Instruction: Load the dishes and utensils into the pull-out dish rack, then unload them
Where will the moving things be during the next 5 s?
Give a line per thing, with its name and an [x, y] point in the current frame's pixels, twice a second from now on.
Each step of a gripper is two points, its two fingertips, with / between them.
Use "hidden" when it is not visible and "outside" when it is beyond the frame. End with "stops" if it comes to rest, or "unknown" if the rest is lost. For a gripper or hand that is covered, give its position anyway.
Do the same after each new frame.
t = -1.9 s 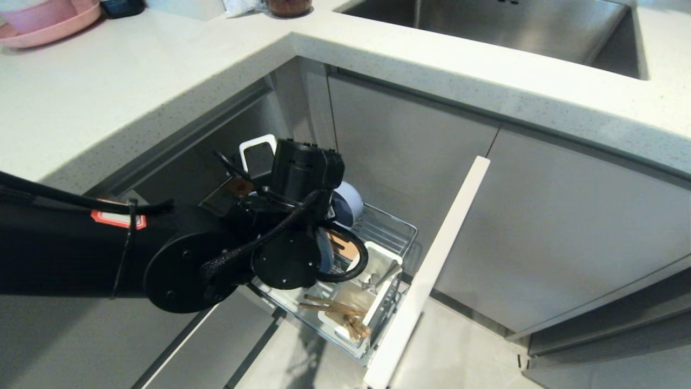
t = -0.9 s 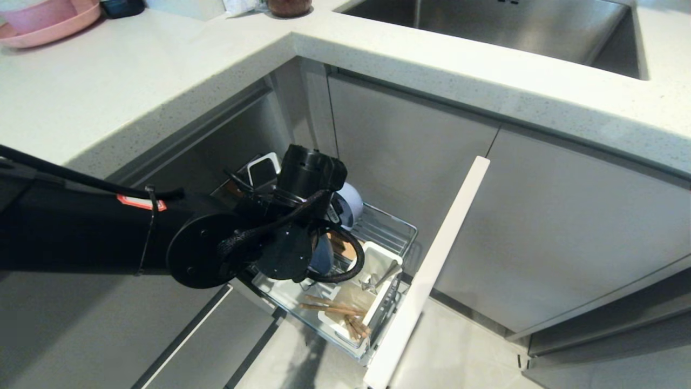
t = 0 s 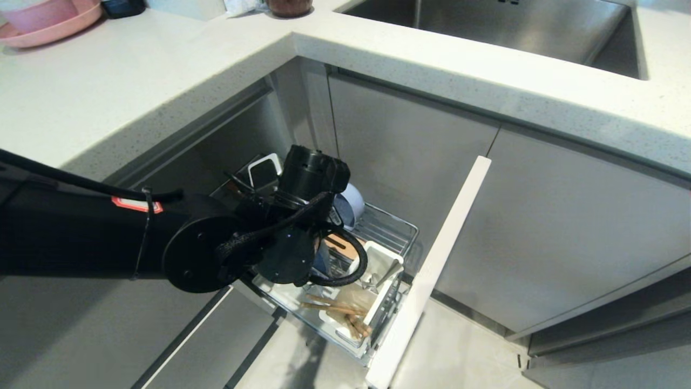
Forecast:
blue plate: [301, 244] [277, 211] [253, 177] [157, 120] [61, 64] hidden hidden hidden hidden [55, 78] [58, 80]
robot's left gripper: [308, 217]/[316, 213] [306, 197]/[314, 192] [278, 162]/[286, 156] [167, 58]/[171, 44] outside outside outside outside [64, 68]/[78, 73] [54, 64]/[113, 85] [37, 31]/[126, 55]

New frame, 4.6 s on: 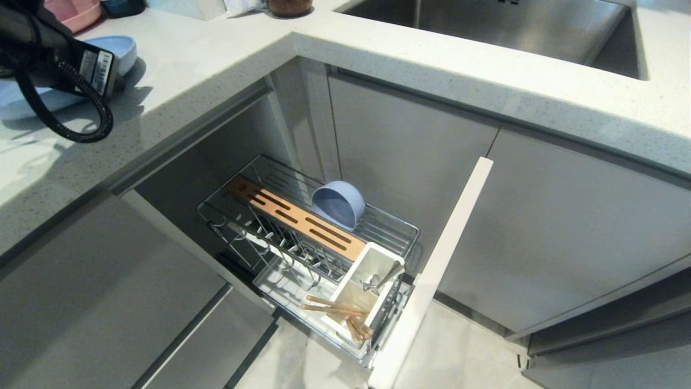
robot's left gripper: [52, 58]/[119, 82] [35, 28]/[127, 49] [48, 55]/[97, 36] [139, 59]/[140, 58] [260, 130]/[261, 129] [310, 174]/[311, 174] [329, 204]/[335, 201] [323, 206]/[355, 188] [326, 209]/[365, 186] [327, 209]/[366, 185] [330, 201]/[372, 177]

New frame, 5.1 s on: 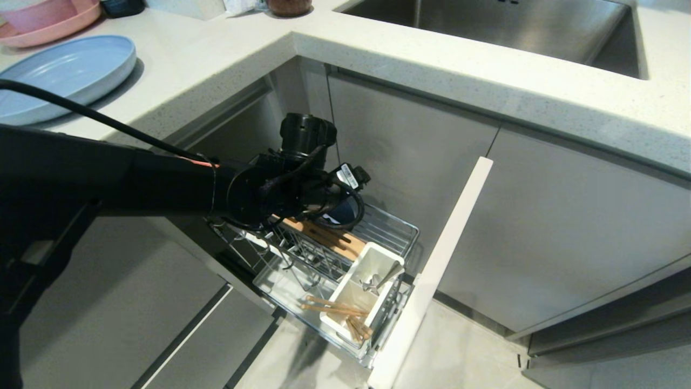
blue bowl: [338, 205] [338, 205] [336, 203] [327, 194] [286, 159] [174, 79] [92, 19] hidden hidden hidden hidden
robot's left gripper: [330, 201]/[372, 177] [339, 195]/[363, 181] [349, 186]/[351, 185] [349, 179]/[350, 178] [340, 150]/[340, 149] [286, 64]/[286, 62] outside outside outside outside outside

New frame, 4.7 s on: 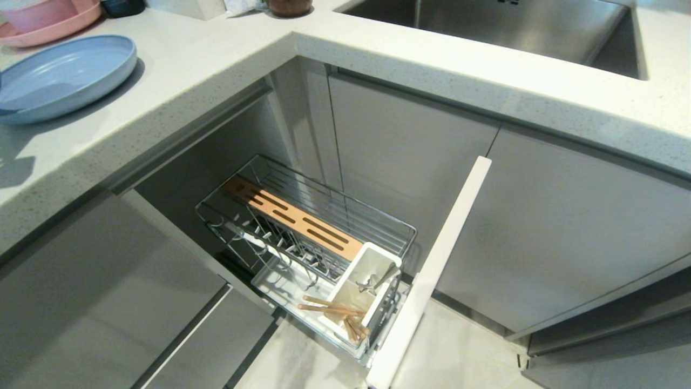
blue bowl: hidden [2, 67] [4, 70] [7, 71] [23, 69] [39, 68] stops
robot's left gripper: outside outside/[0, 49] [10, 54]/[11, 54] [19, 60]/[20, 60] outside/[39, 50] outside/[18, 8] outside [49, 7]/[49, 5] [255, 204]/[256, 204] [286, 282]/[287, 282] [327, 289]/[344, 284]

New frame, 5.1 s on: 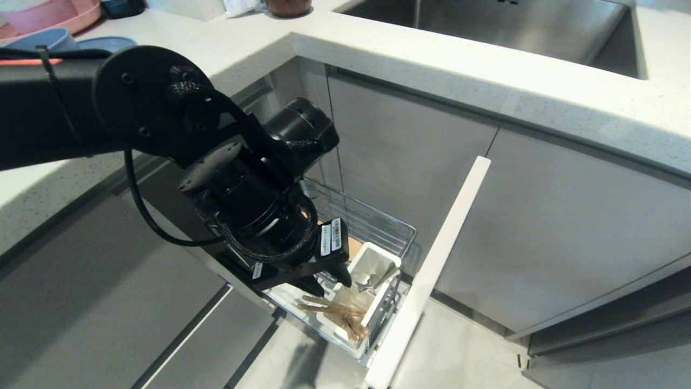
metal spoon: [375, 282] [375, 282] [375, 282] [375, 282] [375, 282] [374, 283] [367, 286] [365, 281] [364, 275] [362, 264] [353, 230]
robot's left gripper: [327, 291]/[351, 284] [333, 296]/[382, 275] [337, 300]/[392, 275] [341, 304]/[397, 278] [343, 306]/[399, 279] [352, 298]/[384, 283] [368, 292]/[369, 291] [369, 296]/[370, 295] [357, 288]/[358, 288] [354, 268]/[355, 267] [337, 251]/[338, 251]

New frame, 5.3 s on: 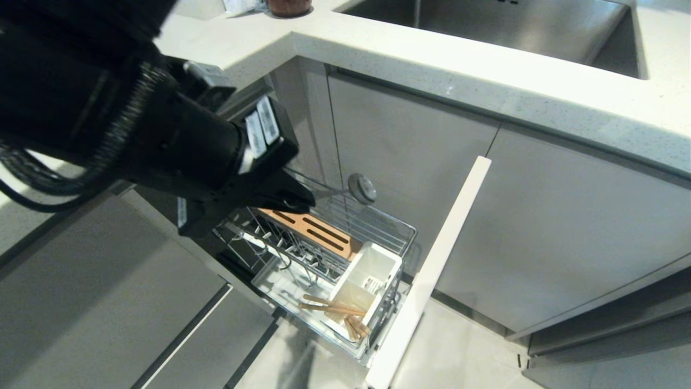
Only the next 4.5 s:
blue bowl: hidden [39, 68] [39, 68] [39, 68] [39, 68] [39, 68] [41, 67] [46, 64] [54, 60] [54, 55]
metal spoon: [341, 191] [205, 35] hidden hidden hidden [1, 106] [1, 105] [2, 98] [3, 86] [6, 96]
robot's left gripper: [312, 203]/[314, 202] [155, 34]/[155, 33] outside outside outside outside outside outside outside outside

